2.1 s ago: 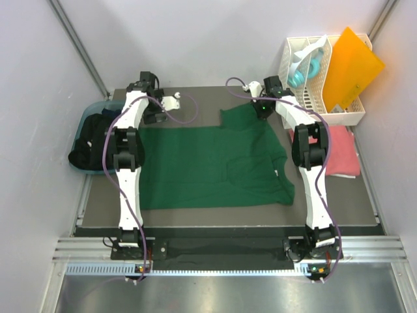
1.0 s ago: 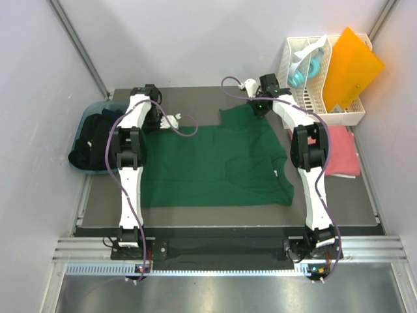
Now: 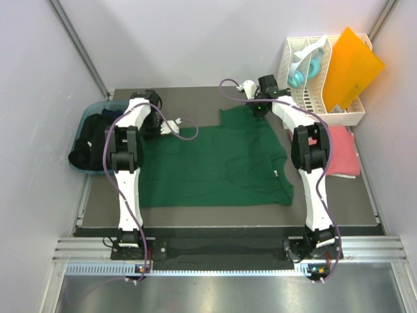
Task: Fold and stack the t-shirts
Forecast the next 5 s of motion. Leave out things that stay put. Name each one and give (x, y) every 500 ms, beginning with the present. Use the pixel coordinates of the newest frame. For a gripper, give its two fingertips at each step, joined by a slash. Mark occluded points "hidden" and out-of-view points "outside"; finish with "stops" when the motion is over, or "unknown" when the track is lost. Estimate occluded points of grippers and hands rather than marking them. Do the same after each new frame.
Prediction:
green t-shirt: (214, 162) (214, 162) (213, 162) (211, 165) (211, 170) (210, 176) (209, 179) stops
robot's left gripper: (146, 142)/(146, 142) (148, 134)/(148, 134) (144, 128)/(144, 128) (140, 128)/(140, 128) (138, 142)/(138, 142) (136, 151)/(136, 151) (135, 161)/(135, 161) (135, 167)/(135, 167) (132, 167)/(132, 176) (132, 149)/(133, 159) (135, 149)/(136, 157)
robot's right gripper: (255, 115)/(255, 115) (256, 111)/(256, 111) (261, 110)/(261, 110) (267, 123)/(267, 123) (273, 132)/(273, 132) (274, 157)/(274, 157) (271, 167)/(271, 167) (266, 177)/(266, 177) (269, 186)/(267, 173) (267, 179)/(264, 161) (254, 176)/(253, 161)

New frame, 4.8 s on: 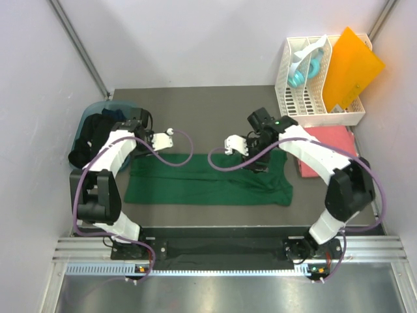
robot's left gripper: (134, 148)/(135, 157) (136, 157)/(137, 163) (136, 155)/(137, 160) (130, 150)/(132, 155) (123, 144)/(125, 147) (121, 142)/(123, 144) (119, 134)/(121, 137) (121, 135)/(123, 137) (125, 132)/(127, 135) stops
robot's right gripper: (256, 172)/(255, 156) (246, 166)/(246, 152) (241, 163)/(240, 152) (240, 162)/(239, 153) (238, 159)/(238, 159) (236, 163)/(236, 163) (237, 184)/(236, 183) (246, 186)/(242, 175) (255, 171)/(255, 166) (255, 173)/(255, 170) (256, 175)/(256, 173)

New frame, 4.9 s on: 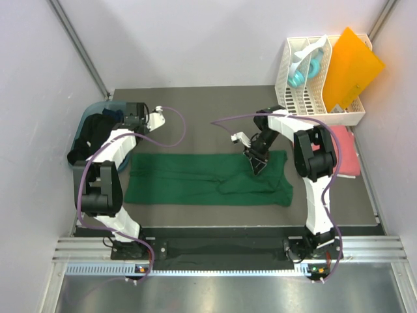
robot's left gripper: (125, 131)/(127, 134) (126, 133)/(128, 136) (127, 133)/(129, 136) (129, 132)/(131, 135) (131, 129)/(133, 131) (132, 128)/(133, 130) (149, 142)/(150, 143) (150, 158)/(150, 158) (147, 169)/(147, 169) (144, 172)/(144, 172) (139, 187)/(139, 187)
robot's right gripper: (256, 175)/(256, 172) (256, 172)/(256, 172) (257, 165)/(257, 165) (253, 175)/(253, 175) (255, 192)/(255, 192) (263, 210)/(261, 203) (255, 161)/(255, 161) (254, 164)/(254, 164) (254, 168)/(254, 168) stops

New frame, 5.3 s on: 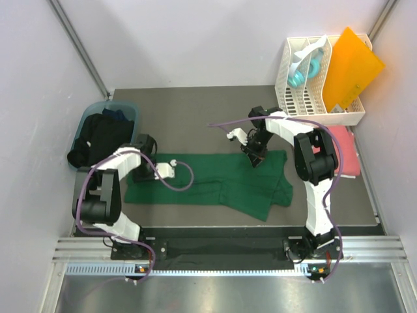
green t-shirt: (211, 181) (211, 181) (211, 181) (214, 170) (218, 159) (219, 155) (219, 155) (220, 157) (223, 160) (226, 164) (233, 176)
robot's left gripper: (137, 182)/(137, 182) (135, 149)/(135, 151) (135, 146)/(135, 148) (132, 140)/(133, 141) (126, 134)/(127, 135) (126, 135)/(127, 136) (100, 123)/(115, 133) (78, 120)/(104, 127) (75, 123)/(103, 131) (81, 121)/(108, 130) (123, 115)/(142, 130)
robot's right gripper: (254, 168)/(254, 168) (257, 166)/(258, 165) (265, 176)/(265, 176) (264, 157)/(264, 157) (262, 124)/(262, 124) (239, 107)/(241, 99) (226, 152)/(226, 129) (210, 199)/(201, 179) (181, 194)/(176, 183) (200, 204)/(200, 204) (235, 228)/(235, 228)

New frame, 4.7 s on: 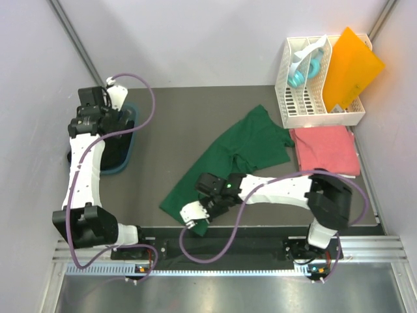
green t-shirt: (227, 166) (236, 181) (236, 181) (236, 181) (236, 181) (236, 181) (234, 176) (211, 150) (210, 148) stops
robot's left gripper: (89, 119)/(114, 129) (143, 115)/(159, 133) (191, 118)/(204, 131) (225, 125)/(236, 136) (229, 130)/(240, 138) (237, 134)/(238, 135) (233, 129)/(233, 129) (184, 110)/(184, 110) (181, 113)/(199, 121) (190, 150)/(199, 170) (191, 175)/(195, 196)
robot's right gripper: (212, 211)/(212, 211) (246, 238)/(239, 226) (236, 166)/(238, 141) (273, 114)/(290, 94) (281, 111)/(300, 91) (281, 109)/(299, 91) (281, 109)/(296, 92) (279, 109)/(293, 94) (269, 128)/(283, 109) (273, 127)/(286, 106) (282, 126)/(297, 105)

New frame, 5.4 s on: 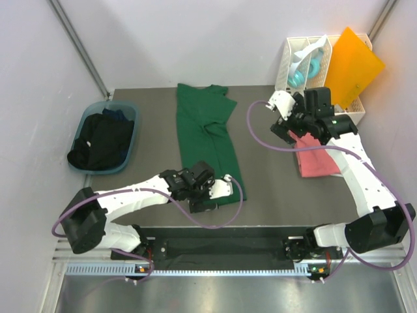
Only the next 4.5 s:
green t-shirt: (208, 145) (208, 145) (207, 146) (201, 153) stops
robot's left gripper: (199, 182)/(202, 205) (197, 188)/(200, 210) (199, 200)/(199, 200) (180, 214)/(180, 214) (176, 184)/(177, 208) (152, 158)/(165, 178) (163, 168)/(171, 186) (180, 181)/(183, 197) (183, 188)/(184, 202) (175, 197)/(174, 209)
robot's right gripper: (283, 135)/(298, 115) (284, 136)/(299, 116) (285, 129)/(300, 109) (283, 129)/(298, 110) (264, 157)/(273, 135) (250, 178)/(255, 156) (252, 170)/(257, 147) (265, 147)/(274, 124) stops

